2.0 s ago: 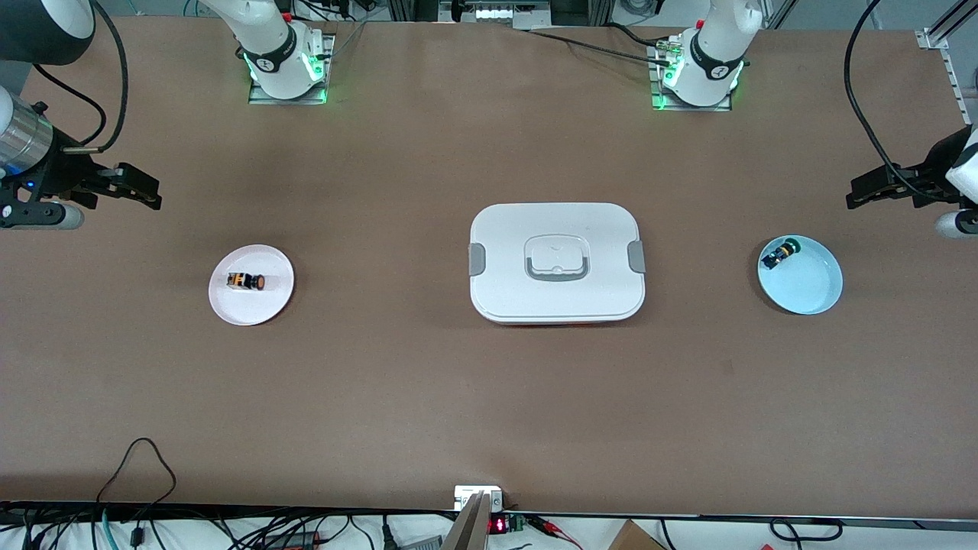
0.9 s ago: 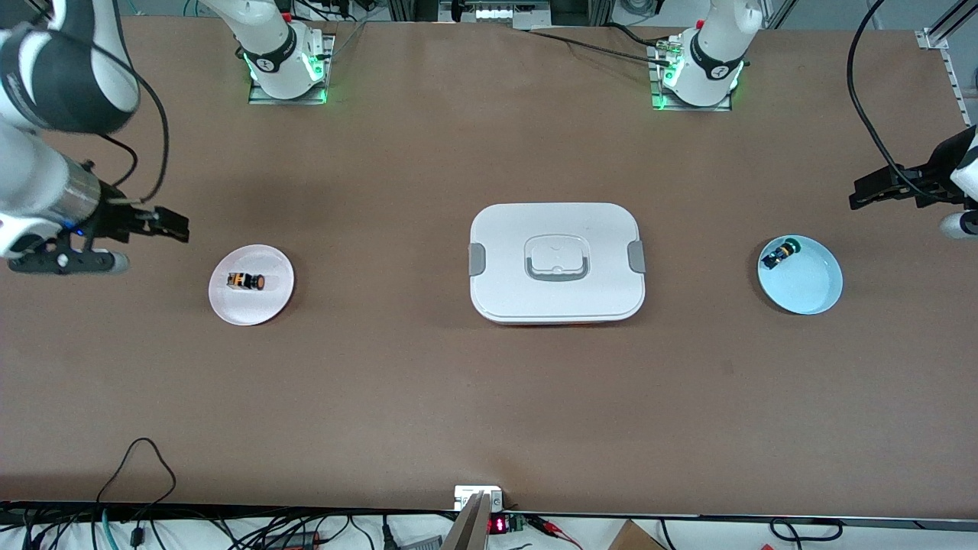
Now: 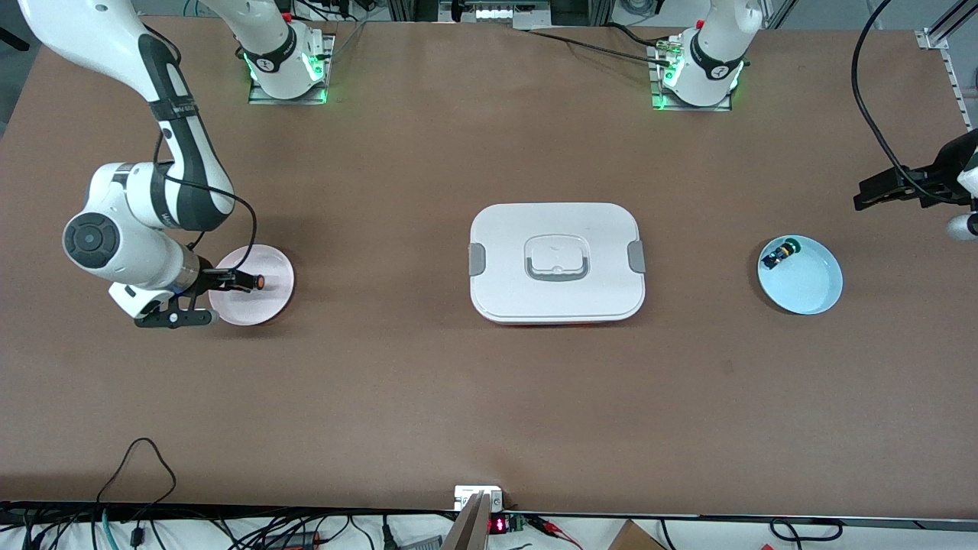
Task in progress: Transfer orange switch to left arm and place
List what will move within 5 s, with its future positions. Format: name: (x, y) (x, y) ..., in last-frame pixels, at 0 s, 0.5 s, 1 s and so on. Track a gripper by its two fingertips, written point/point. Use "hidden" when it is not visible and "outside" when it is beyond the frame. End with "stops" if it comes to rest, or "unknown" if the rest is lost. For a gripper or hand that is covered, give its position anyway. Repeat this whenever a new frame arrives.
orange and black switch: (246, 281) (246, 281) (246, 281) (246, 281) (246, 281) (283, 263) (341, 234) (399, 205) (450, 183) (478, 182) (502, 190)
robot's left gripper: (857, 204)/(918, 202) (857, 204)/(918, 203) (856, 204)/(916, 203) (856, 204)/(916, 203) (856, 204)/(916, 203) (856, 204)/(916, 203) (856, 204)/(916, 203) (855, 205)/(916, 203) (851, 208)/(910, 207) (823, 227)/(877, 227) (781, 246)/(796, 244)
robot's right gripper: (201, 290)/(245, 288) (204, 287)/(245, 286) (216, 288)/(257, 286) (225, 281)/(264, 279) (233, 280)/(263, 279) (245, 279)/(275, 276) (283, 265)/(316, 253) (391, 214)/(415, 181) (452, 206)/(463, 161) (487, 206)/(489, 158) (517, 215)/(517, 168)

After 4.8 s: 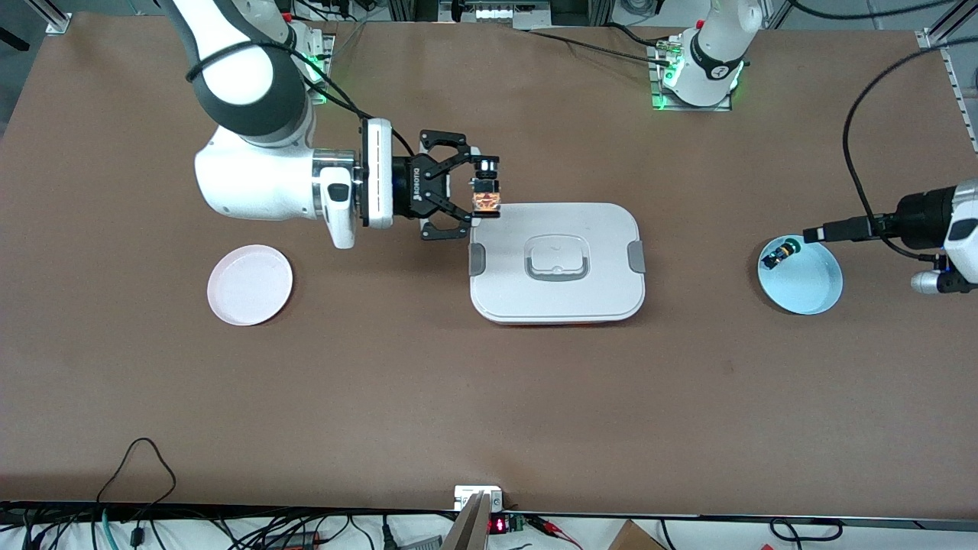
orange and black switch: (486, 188) (520, 192) (536, 195) (537, 196) (538, 196) (538, 196) (538, 196) (542, 189) (560, 196) (634, 224) (699, 241)
robot's left gripper: (805, 236)/(840, 234) (743, 247)/(740, 247) (641, 240)/(629, 239) (566, 219)/(561, 218) (525, 211)/(525, 210) (525, 204)/(525, 203) (521, 192)/(522, 193) (528, 186)/(528, 187) (539, 190)/(538, 190) (616, 227)/(619, 227) (735, 241)/(743, 240)
robot's right gripper: (499, 212)/(498, 163) (535, 217)/(535, 170) (548, 218)/(549, 172) (549, 218)/(550, 171) (550, 218)/(551, 171) (550, 218)/(551, 171) (550, 218)/(551, 171) (556, 212)/(557, 165) (548, 221)/(552, 158) (479, 253)/(484, 191) (370, 264)/(369, 206)

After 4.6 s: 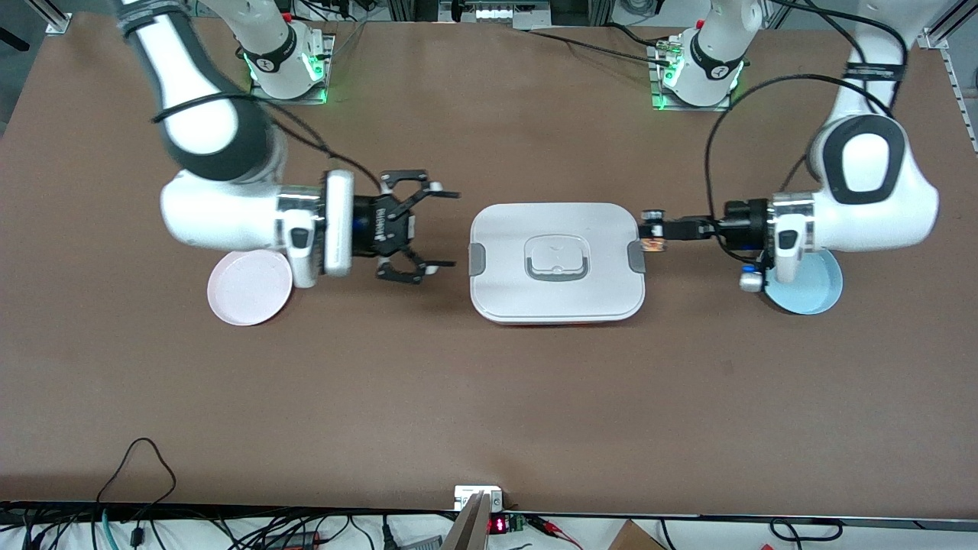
orange and black switch: (653, 231) (711, 243) (770, 256) (819, 268) (824, 277) stops
robot's left gripper: (639, 232)/(643, 231) (753, 238)/(762, 238) (805, 252)/(818, 252) (807, 270)/(820, 269) (810, 278)/(826, 278) (809, 274)/(848, 274) (826, 259)/(880, 266) (842, 179)/(913, 184) (845, 170)/(913, 174) (834, 173)/(898, 177) (831, 173)/(895, 176)
robot's right gripper: (453, 261)/(457, 199) (357, 261)/(357, 206) (308, 254)/(327, 221) (235, 248)/(280, 233) (109, 257)/(170, 250) (83, 238)/(143, 238) (82, 225)/(143, 224) (89, 205)/(148, 205) stops

